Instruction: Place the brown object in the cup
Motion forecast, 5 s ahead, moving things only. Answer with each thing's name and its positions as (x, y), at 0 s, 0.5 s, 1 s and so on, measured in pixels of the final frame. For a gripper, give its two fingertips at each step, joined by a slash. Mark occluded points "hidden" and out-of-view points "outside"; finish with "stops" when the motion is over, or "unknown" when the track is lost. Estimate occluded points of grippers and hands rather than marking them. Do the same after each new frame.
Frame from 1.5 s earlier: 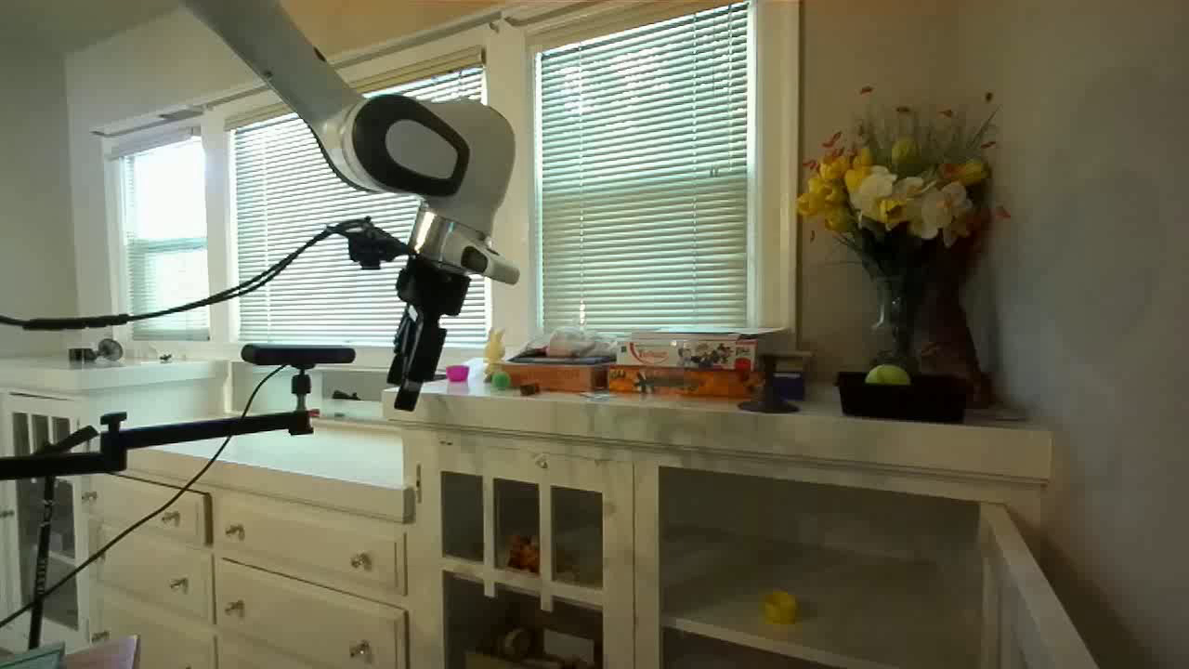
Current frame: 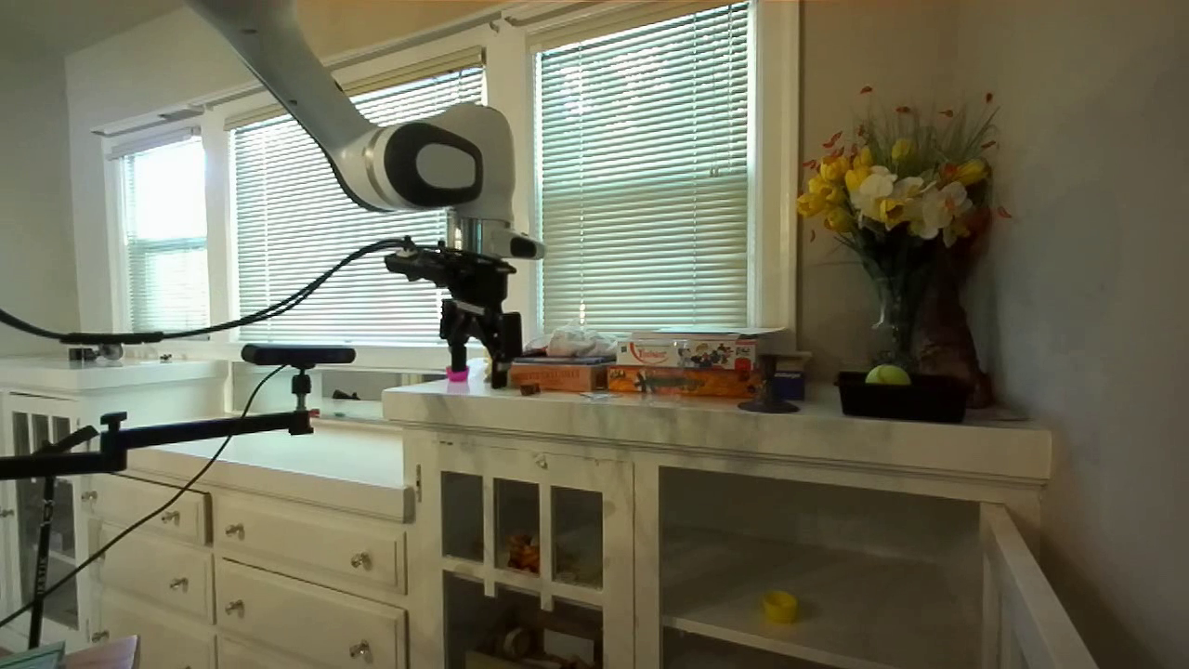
small brown object: (529, 388) (529, 388) (529, 388) (529, 388) (529, 388) (529, 388) (534, 386) (540, 383) (558, 357) (580, 325) (616, 307)
gripper: (499, 387)/(462, 373) (519, 372)/(475, 366) (543, 357)/(498, 360) (545, 364)/(503, 365) (550, 374)/(510, 375) (549, 385)/(513, 385) (539, 390)/(525, 390) (547, 389)/(537, 389) (563, 366)/(553, 366) (596, 325)/(586, 325) (635, 302)/(625, 303)

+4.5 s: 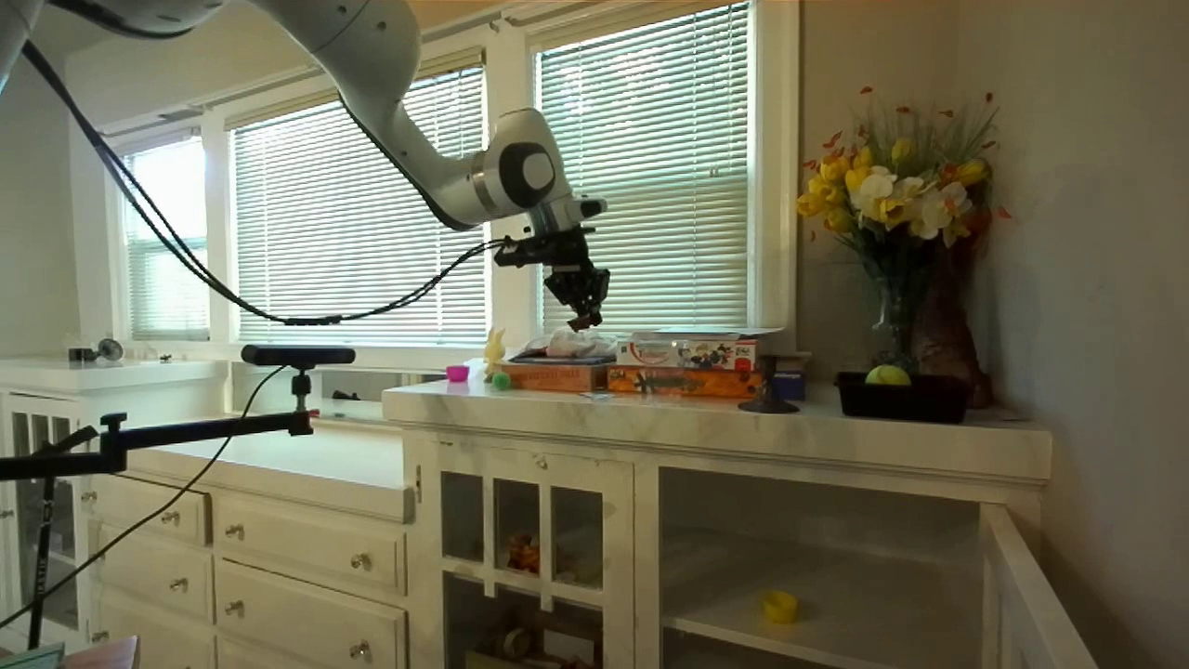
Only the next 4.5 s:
small brown object: (582, 323) (618, 306) (629, 316) (648, 310) (669, 320) (679, 331) (679, 368) (678, 388) stops
gripper: (598, 323)/(589, 323) (637, 302)/(627, 302) (643, 309)/(633, 310) (661, 305)/(650, 307) (681, 306)/(670, 310) (690, 326)/(680, 329) (692, 325)/(681, 328) (681, 310)/(651, 319) (628, 266)/(592, 279) (544, 238)/(511, 245)

